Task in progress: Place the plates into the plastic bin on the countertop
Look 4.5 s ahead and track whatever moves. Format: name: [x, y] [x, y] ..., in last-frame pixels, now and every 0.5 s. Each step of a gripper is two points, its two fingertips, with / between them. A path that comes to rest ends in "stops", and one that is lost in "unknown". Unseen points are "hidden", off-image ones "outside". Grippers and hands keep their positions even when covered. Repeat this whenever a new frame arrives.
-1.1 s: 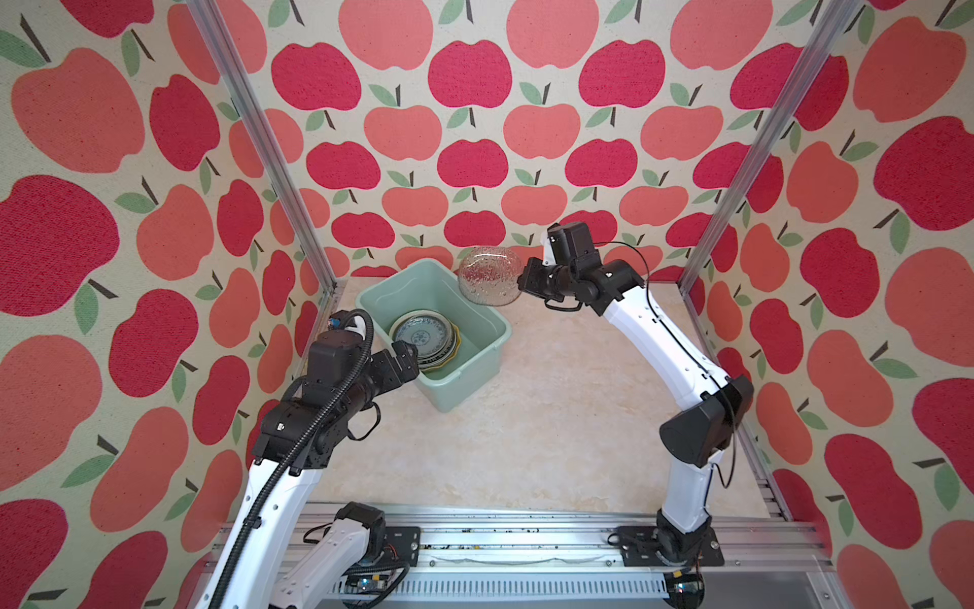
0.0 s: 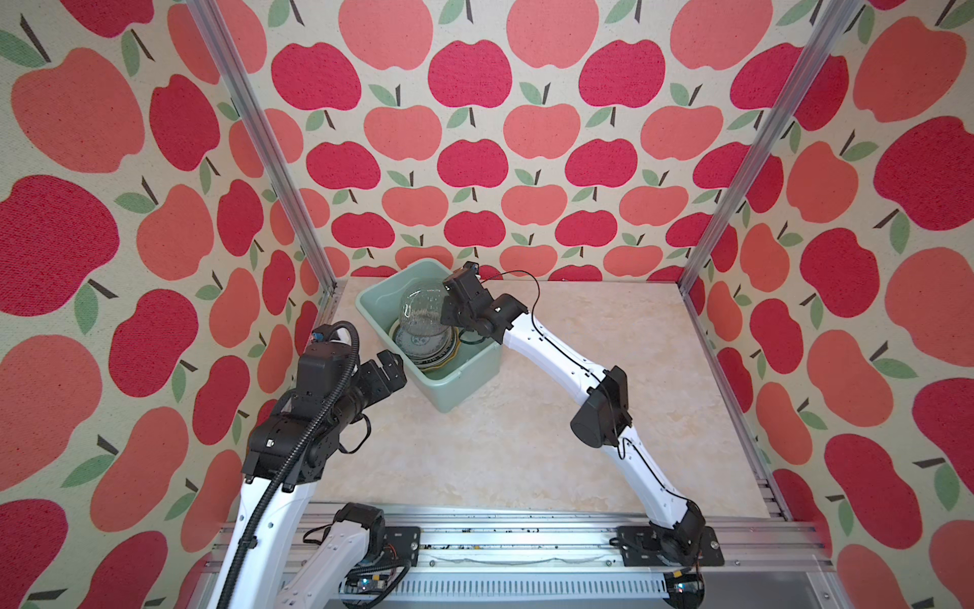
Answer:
clear glass plate: [426, 309] [425, 320] [424, 322] [422, 332] stops
left gripper: [400, 359]/[383, 353] [400, 360]/[383, 354] [398, 361]/[382, 355] [396, 362]/[380, 356] [393, 361]/[376, 355] [375, 346]/[356, 348] [357, 373]/[338, 367] [364, 388]/[347, 379] [386, 380]/[374, 367] [397, 382]/[387, 368]
right gripper: [443, 317]/[443, 311] [440, 328]/[440, 321] [438, 330]/[438, 319] [438, 335]/[435, 310] [437, 336]/[435, 314] [476, 306]/[466, 279] [607, 344]/[607, 318] [638, 391]/[642, 369] [618, 393]/[620, 368] [616, 388]/[618, 362]

